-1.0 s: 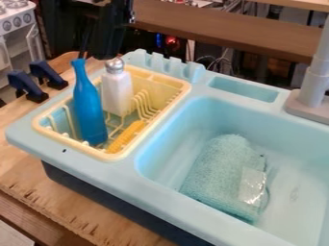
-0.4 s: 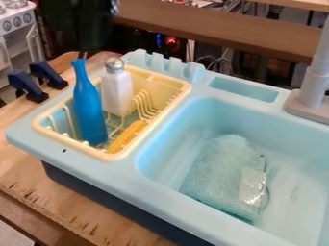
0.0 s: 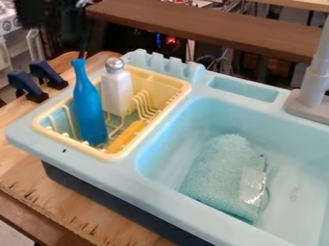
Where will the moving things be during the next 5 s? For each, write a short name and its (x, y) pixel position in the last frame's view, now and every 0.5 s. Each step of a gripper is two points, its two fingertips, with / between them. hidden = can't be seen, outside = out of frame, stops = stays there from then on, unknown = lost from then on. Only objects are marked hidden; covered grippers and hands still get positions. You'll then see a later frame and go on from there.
blue plastic bottle: (89, 105) (89, 105) (89, 105) (89, 105) (89, 105) (94, 95) (117, 73) (152, 82) (188, 91) (282, 186) (296, 207)
black robot gripper: (38, 38)/(70, 42) (43, 56)/(77, 58) (56, 61)/(88, 63) (58, 70)/(85, 72) (64, 77)/(81, 78) (70, 64)/(86, 65) (93, 32)/(110, 33) (133, 34)/(151, 36) (172, 35)/(193, 39) (273, 143)/(292, 159) (281, 149)/(308, 175)

